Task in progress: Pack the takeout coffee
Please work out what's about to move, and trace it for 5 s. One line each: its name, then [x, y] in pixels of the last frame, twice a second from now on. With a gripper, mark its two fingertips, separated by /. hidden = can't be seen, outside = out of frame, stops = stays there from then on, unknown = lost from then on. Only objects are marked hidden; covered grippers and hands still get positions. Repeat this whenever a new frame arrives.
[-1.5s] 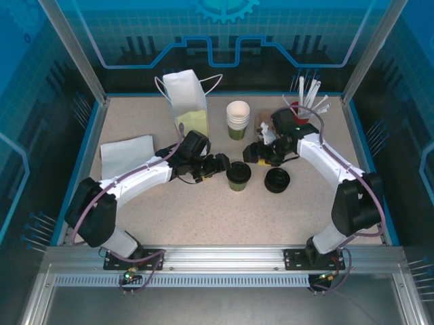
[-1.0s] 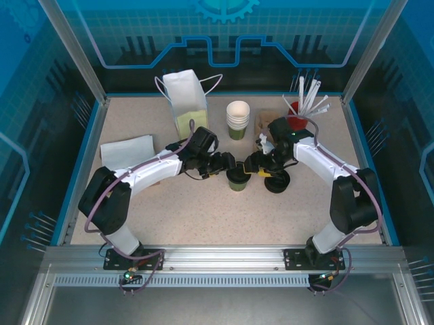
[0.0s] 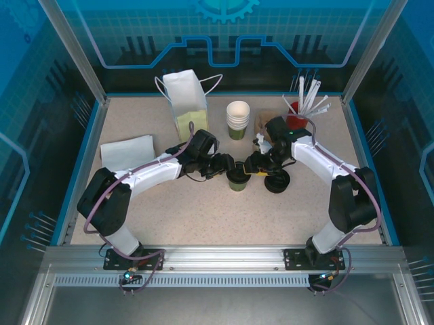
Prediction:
green coffee cup with black lid: [238, 176] [238, 176] [238, 176] [238, 176] [238, 176] [238, 176] [238, 176] [239, 176] [246, 175] [269, 168] [303, 153]
robot's left gripper: [221, 173]/[232, 168] [216, 172]/[233, 166] [193, 160]/[214, 153] [170, 171]/[191, 162] [168, 172]/[189, 163] [168, 173]/[190, 163] [169, 173]/[190, 164] [168, 173]/[190, 164] [168, 173]/[189, 165] [165, 173]/[188, 165] [162, 172]/[185, 165]
robot's right gripper: [247, 174]/[256, 175] [246, 168]/[263, 168] [238, 169]/[260, 163] [232, 174]/[254, 164] [230, 177]/[252, 166] [229, 178]/[250, 167] [229, 179]/[250, 168] [229, 182]/[249, 171] [233, 183]/[251, 172] [259, 172]/[280, 165] [295, 153]/[317, 152]

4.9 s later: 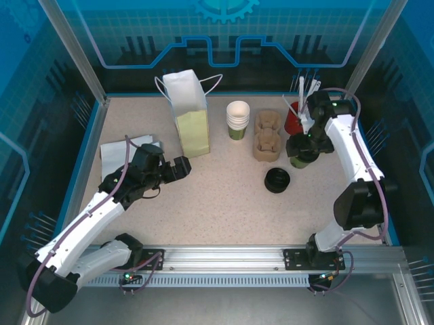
robot's left gripper: [163, 172]/[186, 164] [162, 172]/[185, 165] [162, 172]/[185, 165] [160, 173]/[183, 165] [157, 170]/[180, 162] [149, 143]/[172, 134] [153, 91]/[173, 84] [164, 79]/[189, 78] [159, 89]/[180, 88] [161, 98]/[176, 96] [169, 99]/[173, 98]
robot's right gripper: [292, 155]/[315, 154] [291, 152]/[311, 150] [288, 148]/[310, 147] [290, 154]/[313, 153] [294, 153]/[319, 153] [301, 141]/[325, 145] [300, 143]/[322, 148] [298, 145]/[321, 150] stops

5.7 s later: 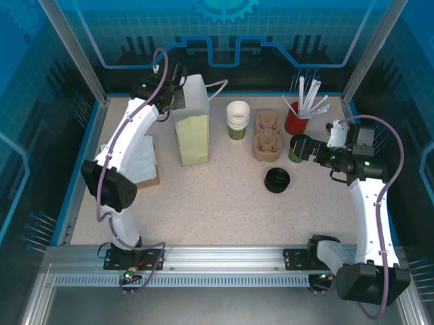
paper bag with white handles: [190, 121] [198, 135] [213, 157] [212, 158] stops
robot's left gripper: [170, 101]/[170, 101] [181, 117]/[181, 117] [193, 136]/[193, 136] [192, 140]/[193, 140] [182, 142]/[195, 139] [172, 137]/[190, 132] [161, 129]/[180, 125] stops
robot's right gripper: [297, 147]/[319, 153] [295, 151]/[316, 158] [289, 154]/[309, 160] [285, 156]/[306, 161] [286, 155]/[306, 160] [280, 151]/[297, 154] [275, 142]/[288, 142] [275, 143]/[284, 142] stops

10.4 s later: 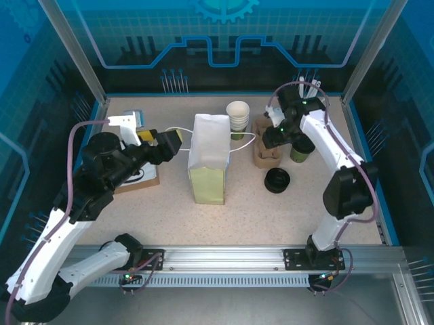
robot's left gripper: [157, 131]/[179, 131] [151, 138]/[172, 138] [151, 138]/[173, 138] stops
robot's right gripper: [268, 145]/[278, 142] [254, 162]/[263, 156] [253, 158]/[260, 154] [255, 158]/[261, 154] [256, 160]/[261, 157] [256, 159]/[261, 156] [257, 160]/[261, 158] [258, 159]/[260, 158] [259, 157]/[261, 156] [260, 156]/[261, 155] [267, 148]/[268, 147]

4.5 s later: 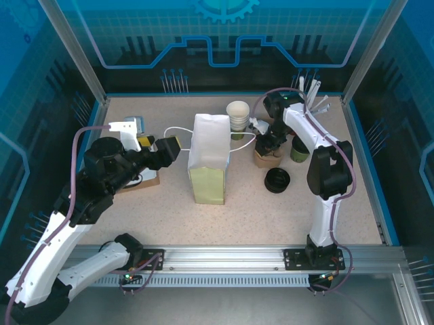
brown cardboard cup carrier: [268, 140] [271, 137] [272, 137] [274, 136] [278, 132] [280, 126] [281, 119] [277, 113] [276, 112] [276, 111] [282, 103]
robot's left gripper: [154, 138]/[177, 138] [154, 137]/[177, 137] [154, 137]/[177, 137] [154, 137]/[177, 137] [154, 137]/[177, 137] [175, 133]/[193, 130] [187, 129]/[203, 122] [237, 107]/[249, 98] [270, 122]/[281, 114] [278, 122]/[287, 115] [281, 121]/[286, 118]
robot's right gripper: [260, 156]/[261, 155] [267, 148]/[268, 147] [269, 145]/[269, 145] [273, 137]/[273, 137] [277, 130]/[277, 130] [288, 122]/[288, 122] [289, 123]/[289, 123] [290, 127]/[290, 127] stops

